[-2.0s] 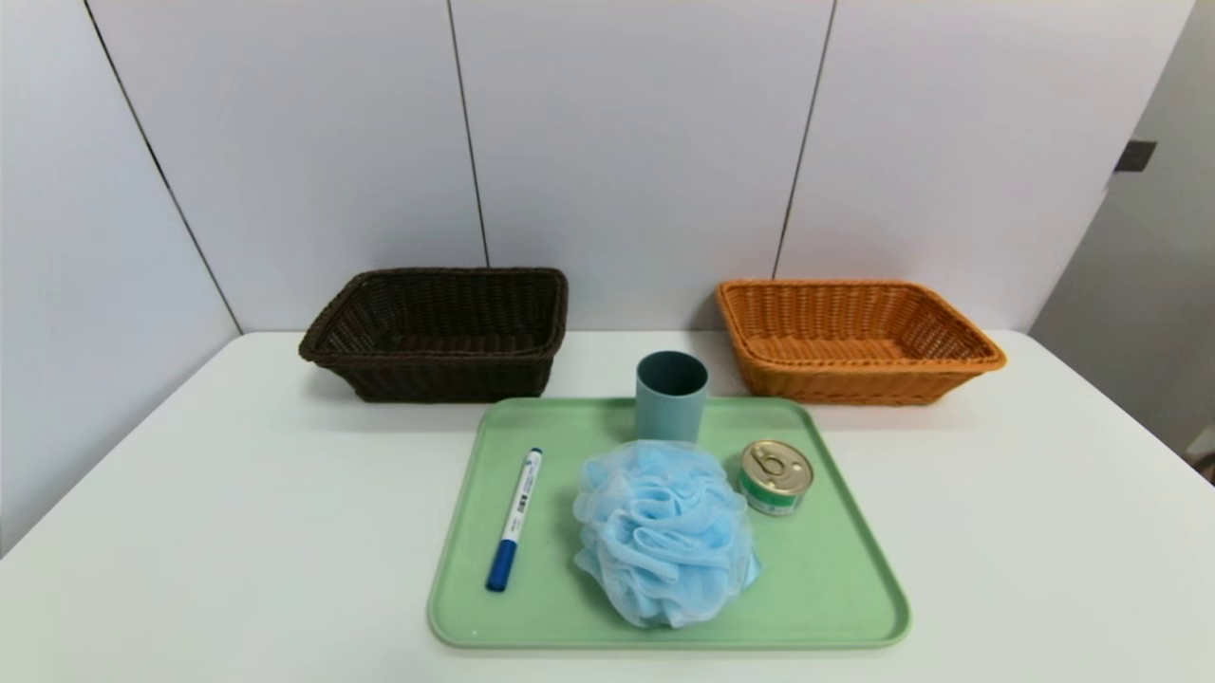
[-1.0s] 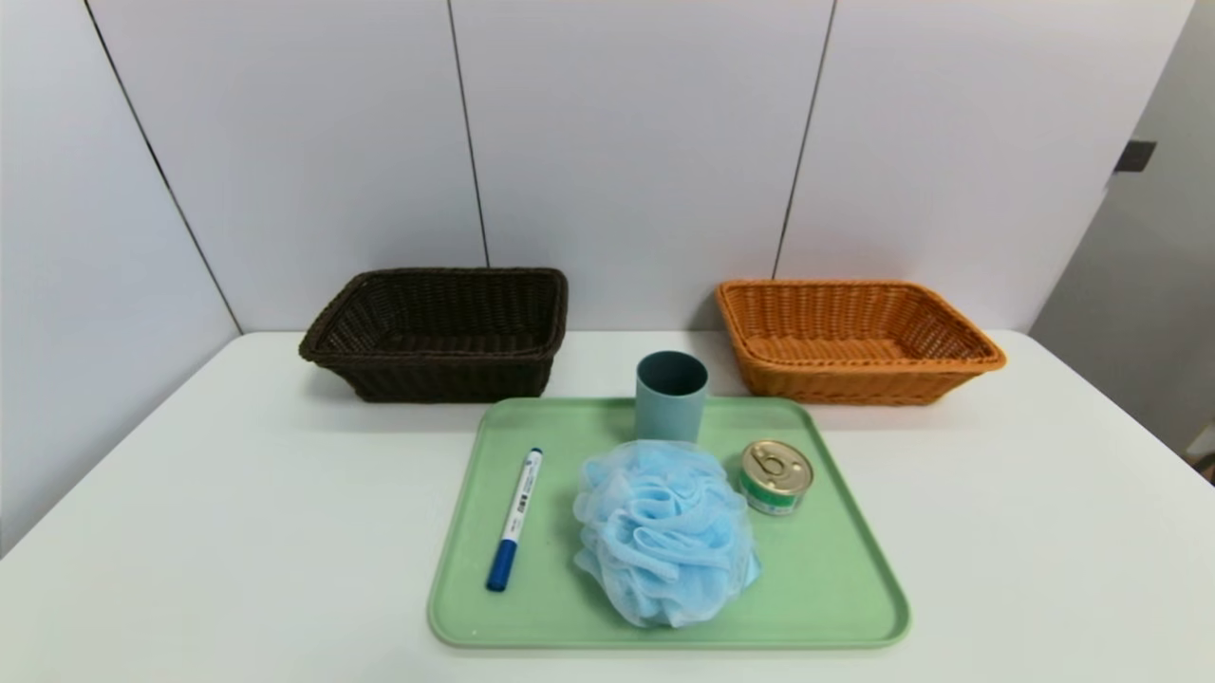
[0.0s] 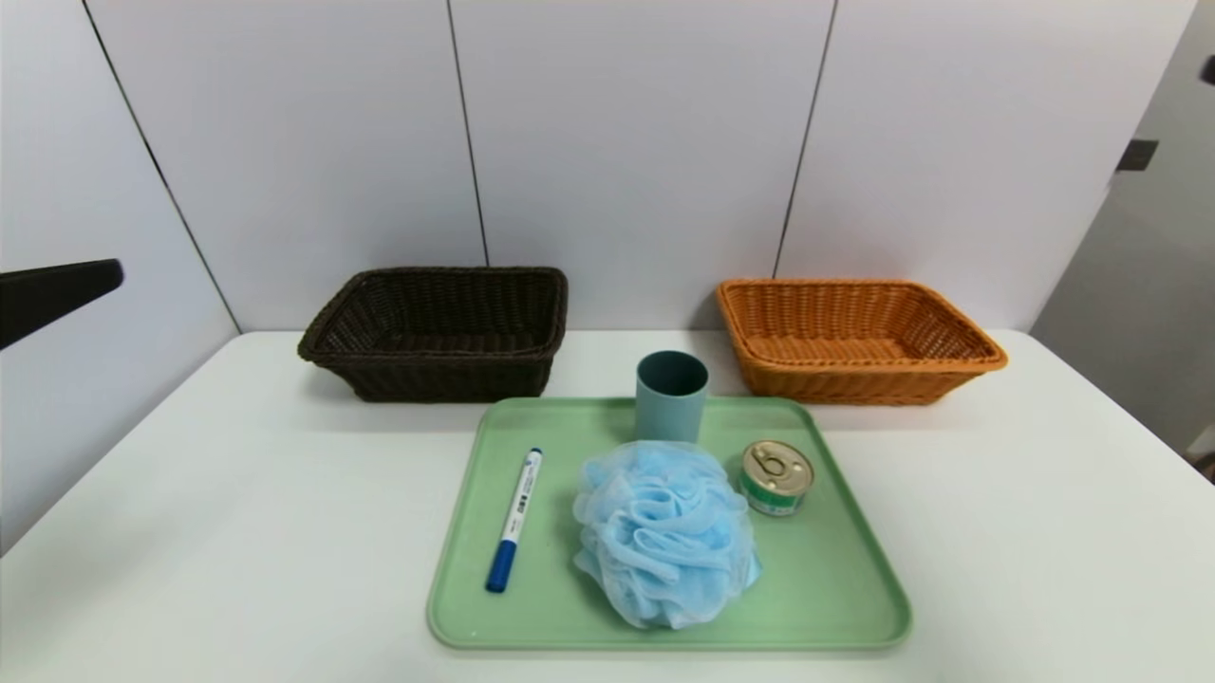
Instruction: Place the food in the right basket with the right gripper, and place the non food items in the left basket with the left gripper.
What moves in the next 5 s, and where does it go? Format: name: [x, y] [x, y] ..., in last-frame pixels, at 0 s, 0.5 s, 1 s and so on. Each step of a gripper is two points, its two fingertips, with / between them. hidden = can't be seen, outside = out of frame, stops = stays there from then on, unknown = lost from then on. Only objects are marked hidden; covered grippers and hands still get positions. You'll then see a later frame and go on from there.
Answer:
robot's left gripper: outside/[101, 277] [163, 325]/[280, 344] [211, 356]/[320, 370] [220, 373]/[327, 390] [226, 373]/[333, 390] [231, 375]/[338, 388] [233, 375]/[339, 388] [233, 376]/[339, 389] [241, 380]/[346, 392] stops
robot's right gripper: outside [934, 265]/[1026, 255] [857, 375]/[951, 364] [814, 419]/[913, 409] [785, 454]/[881, 439] [755, 479]/[845, 461] [761, 488]/[851, 470] [749, 482]/[837, 466] [742, 478]/[829, 462] [736, 484]/[821, 466] [733, 483]/[818, 467]

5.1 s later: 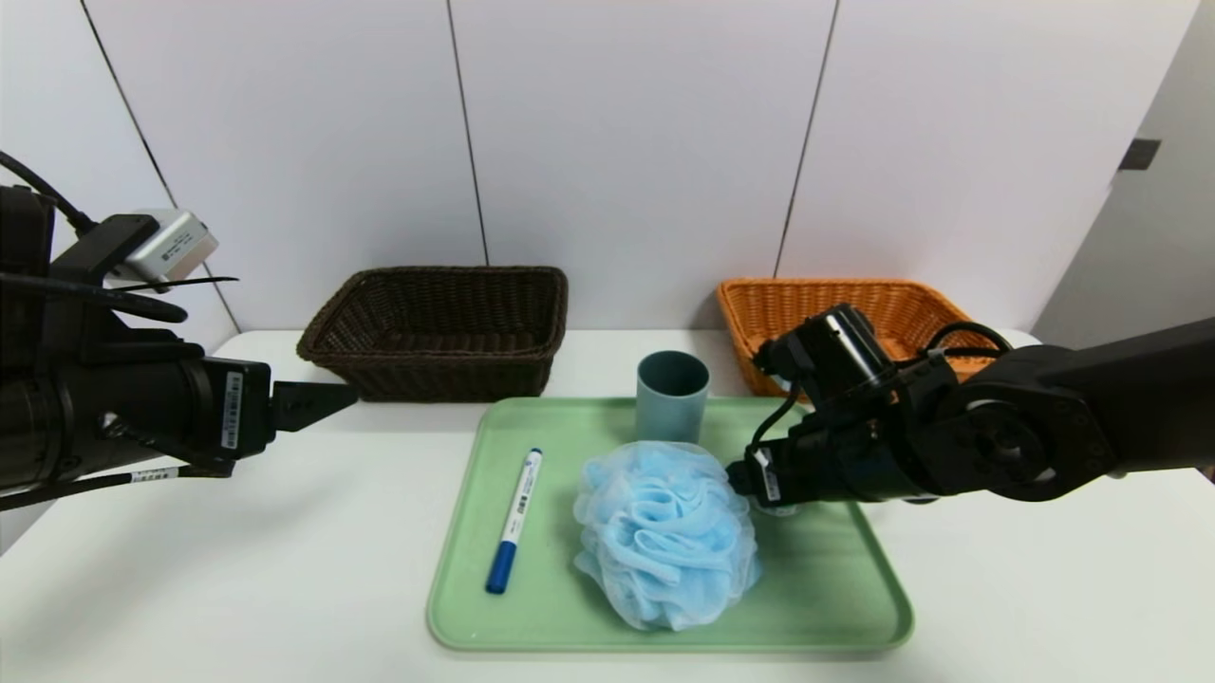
small green tin can: [775, 476] [778, 476] [777, 467] [773, 421] [788, 400] [817, 324] [847, 249] [835, 276] [833, 283] [831, 287] [830, 292]
robot's left gripper: [248, 379]/[351, 390] [249, 380]/[352, 390] [249, 380]/[353, 389] [251, 382]/[354, 392] [255, 377]/[358, 388] [262, 383]/[364, 395] [269, 384]/[370, 396] [275, 389]/[376, 401] [286, 384]/[385, 395] [294, 379]/[391, 390] [296, 375]/[393, 387]
robot's right gripper: [732, 483]/[817, 466] [747, 480]/[803, 469] [745, 471]/[799, 461] [754, 438]/[805, 429] [762, 409]/[814, 402] [817, 269]/[870, 274] [831, 261]/[877, 268] [819, 285]/[860, 292] [818, 290]/[858, 297] [816, 295]/[856, 301] [810, 297]/[859, 304]

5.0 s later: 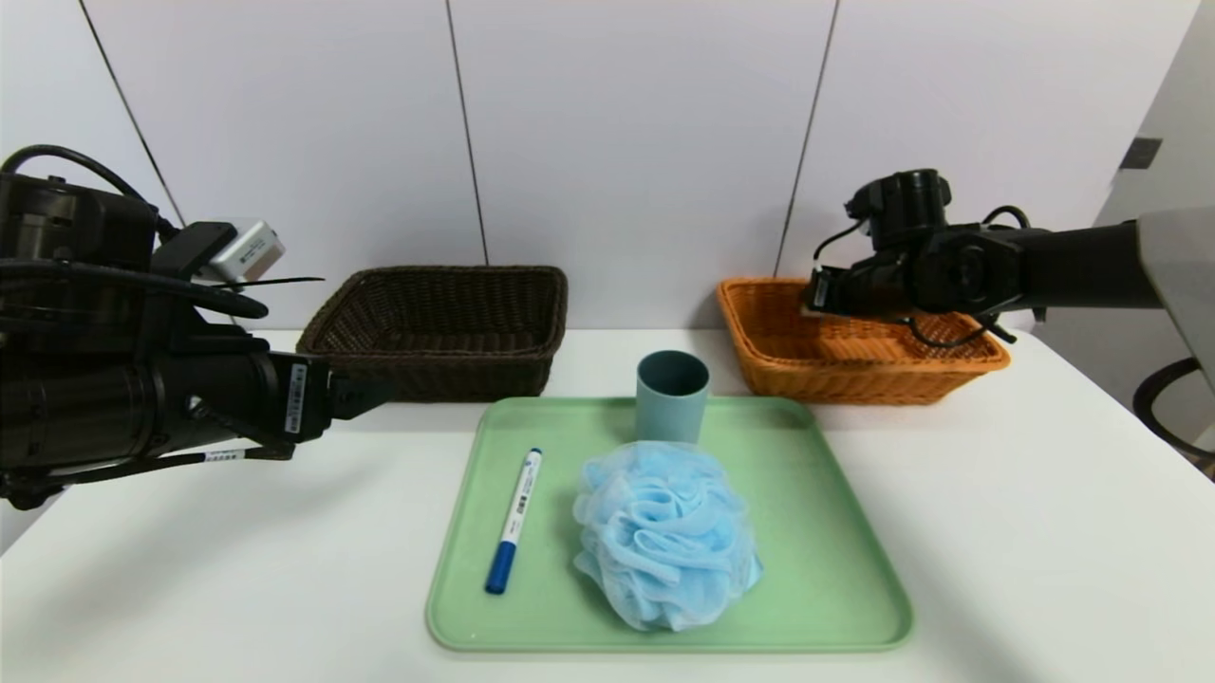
small green tin can: [830, 292] [823, 340] [822, 343] [822, 343] [822, 343] [822, 343] [822, 343] [822, 343] [822, 343] hidden hidden
robot's left gripper: [296, 375]/[393, 387] [295, 375]/[392, 386] [294, 363]/[392, 377] [290, 361]/[390, 377] [255, 373]/[362, 389] [235, 386]/[345, 401] [242, 393]/[352, 411] [238, 399]/[348, 417] [231, 402]/[342, 421] stops
robot's right gripper: [810, 297]/[859, 304] [803, 292]/[867, 301] [812, 293]/[887, 294] [838, 247]/[926, 247] [869, 268]/[970, 257] [885, 356]/[988, 331] [854, 362]/[958, 337] [769, 373]/[899, 380] [688, 473]/[828, 471] [634, 510]/[757, 500] [617, 529]/[731, 518]

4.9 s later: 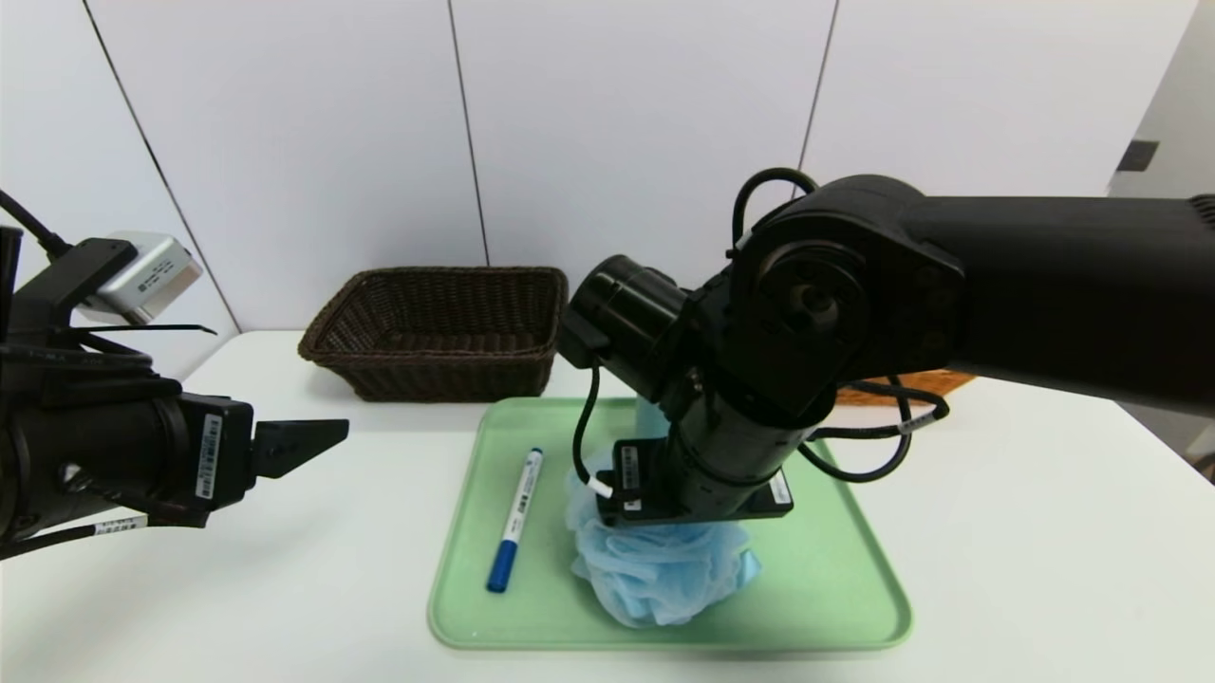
blue bath pouf: [657, 533] [654, 534] [653, 535] [650, 533] [649, 535] [631, 535] [575, 423] [510, 284] [513, 203] [500, 268] [507, 275]
robot's left gripper: [231, 406]/[342, 425] [228, 409]/[340, 428] [228, 409]/[339, 428] [228, 409]/[340, 428] [227, 412]/[338, 431] [226, 412]/[338, 432] [226, 416]/[338, 436] [228, 430]/[339, 451] [213, 467]/[326, 490] [207, 481]/[320, 504] [203, 485]/[317, 507]
robot's right gripper: [618, 523]/[734, 512] [608, 535]/[718, 524] [602, 545]/[710, 532] [597, 544]/[704, 532] [625, 541]/[678, 535] [623, 538]/[665, 532] [562, 489]/[608, 479] [487, 291]/[530, 290] [497, 195]/[532, 198] [486, 263]/[515, 260] [492, 270]/[520, 267]

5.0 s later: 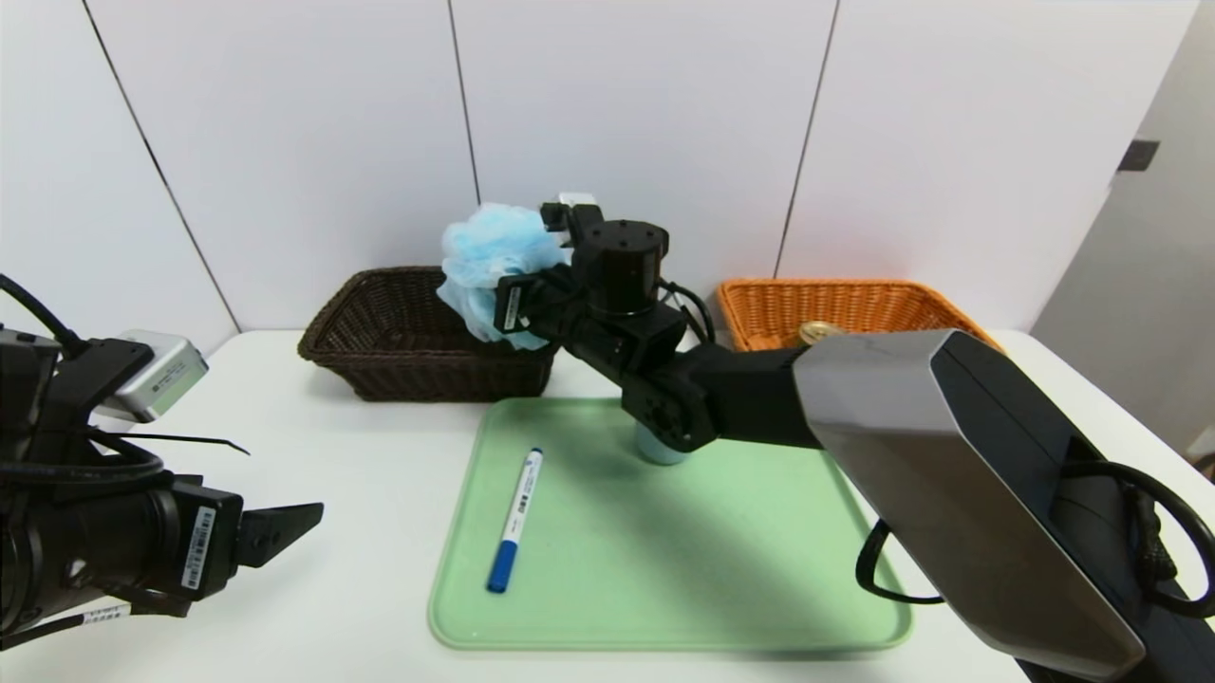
blue bath pouf: [507, 275] [502, 281] [499, 284] [499, 283] [499, 281] [501, 279] [502, 280] [484, 305] [465, 330] stops
robot's left gripper: [203, 485]/[317, 507] [205, 484]/[319, 506] [206, 482]/[319, 505] [208, 479]/[321, 501] [210, 478]/[323, 501] [213, 471]/[326, 495] [216, 464]/[328, 487] [218, 465]/[329, 489] [218, 467]/[330, 491] [199, 446]/[314, 468] [172, 427]/[292, 450]
robot's right gripper: [492, 270]/[520, 267] [479, 277]/[529, 272] [474, 279]/[539, 272] [465, 278]/[537, 268] [463, 276]/[538, 266] [462, 273]/[540, 263] [471, 267]/[548, 258] [475, 302]/[550, 288] [476, 262]/[554, 251] [542, 167]/[634, 159] [746, 200]/[853, 183]

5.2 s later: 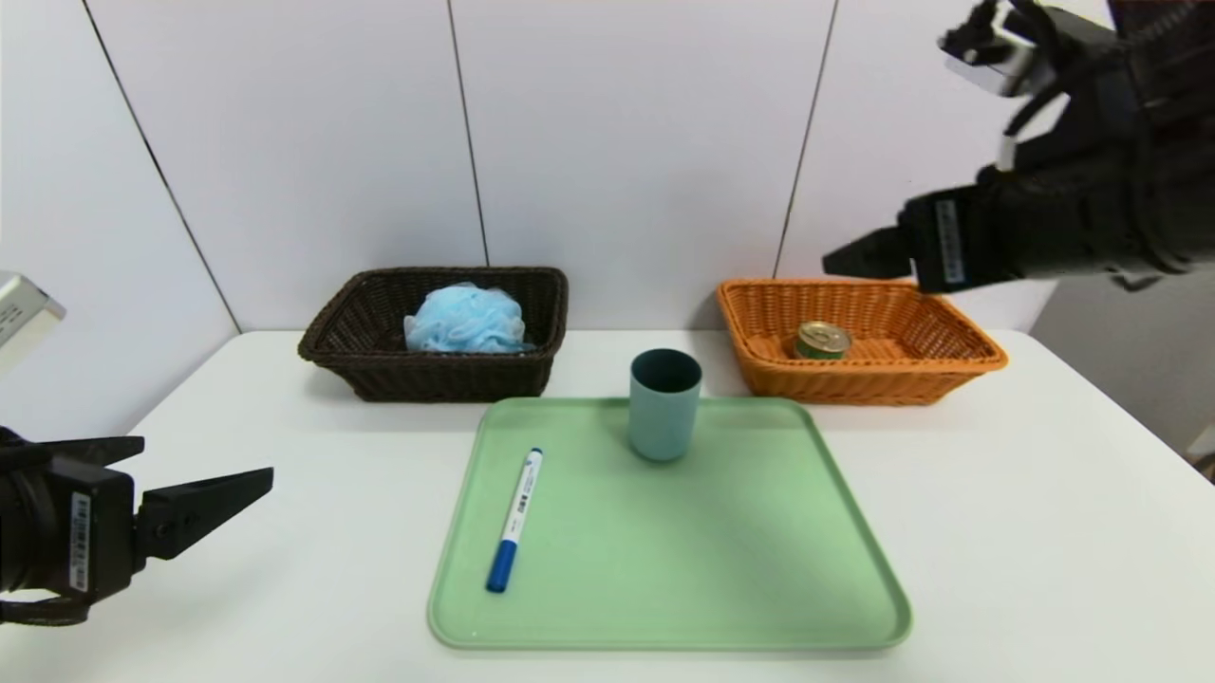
robot's left gripper: [142, 446]/[266, 471] [43, 455]/[183, 459] [257, 445]/[349, 492] [438, 440]/[518, 493] [542, 399]/[617, 440] [571, 412]/[644, 454] [603, 396]/[678, 437] [627, 392]/[703, 429] [644, 384]/[720, 419] [652, 389]/[725, 423] [659, 388]/[722, 416]
robot's right gripper: [837, 261]/[952, 236] [1051, 383]/[1191, 365] [1152, 406]/outside [1161, 384]/outside [1140, 379]/outside [1118, 379]/outside [1107, 385]/outside [1107, 389]/outside [1107, 391]/outside [1111, 391]/outside [1112, 404]/outside

